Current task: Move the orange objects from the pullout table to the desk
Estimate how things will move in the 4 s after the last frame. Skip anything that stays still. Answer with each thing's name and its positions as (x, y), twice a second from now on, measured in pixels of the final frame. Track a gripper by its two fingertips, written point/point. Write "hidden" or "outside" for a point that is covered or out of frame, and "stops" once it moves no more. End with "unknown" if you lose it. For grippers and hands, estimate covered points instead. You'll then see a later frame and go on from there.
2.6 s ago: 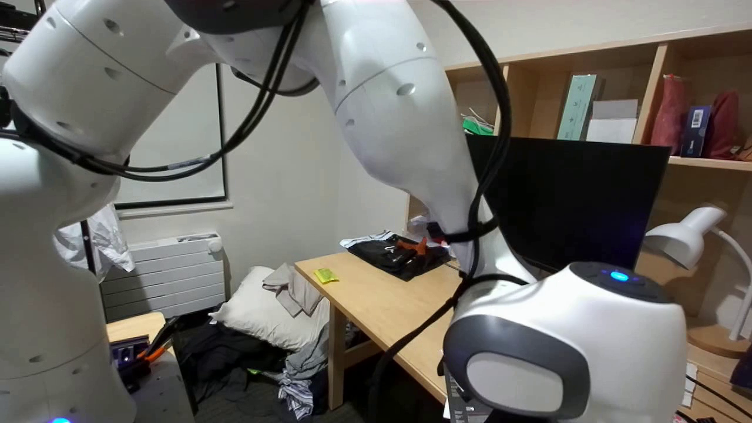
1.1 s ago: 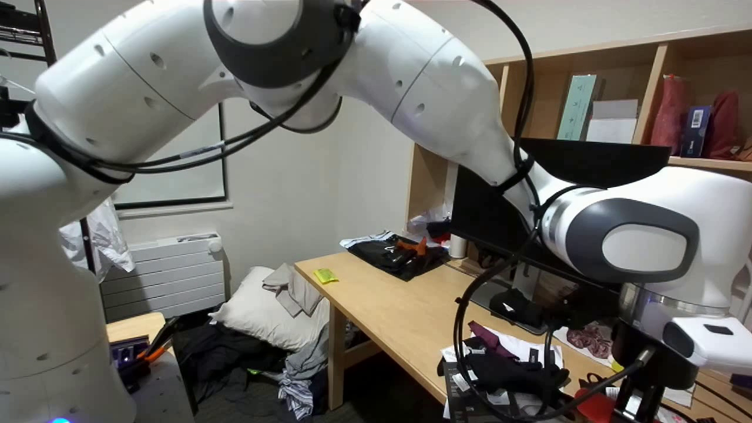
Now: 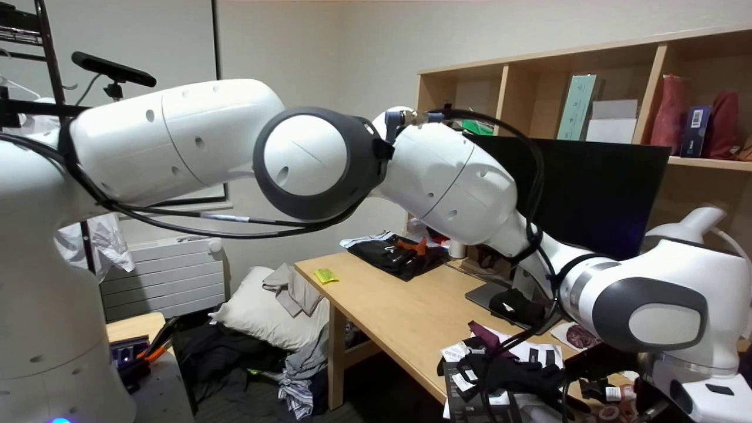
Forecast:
gripper: outside outside outside outside outside/(664, 404) outside/(629, 398) outside/(599, 393) (532, 374)/(496, 341) (445, 331)/(410, 311)

